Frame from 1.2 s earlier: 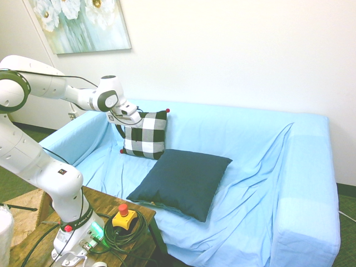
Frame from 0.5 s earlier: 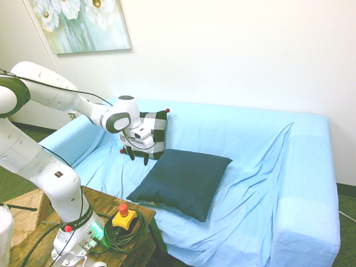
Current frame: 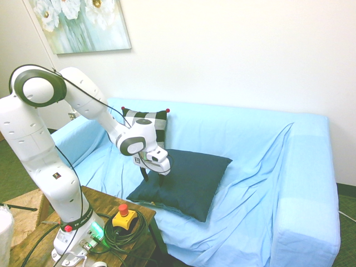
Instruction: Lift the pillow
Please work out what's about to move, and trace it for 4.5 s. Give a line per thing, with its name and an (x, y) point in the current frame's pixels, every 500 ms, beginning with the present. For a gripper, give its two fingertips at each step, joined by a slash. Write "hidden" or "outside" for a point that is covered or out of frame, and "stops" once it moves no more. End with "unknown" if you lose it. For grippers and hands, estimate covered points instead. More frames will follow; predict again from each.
teal striped pillow: (181, 182) (181, 182) (182, 181) (185, 174) (190, 160) (196, 144) (201, 136) stops
gripper: (160, 184)/(148, 179) (165, 213)/(153, 207) (170, 208)/(158, 202) (179, 192)/(167, 186) (192, 163)/(179, 159) (201, 133)/(189, 130) (209, 113)/(197, 111) (212, 108)/(201, 106) (212, 104)/(200, 102) (196, 107)/(184, 105)

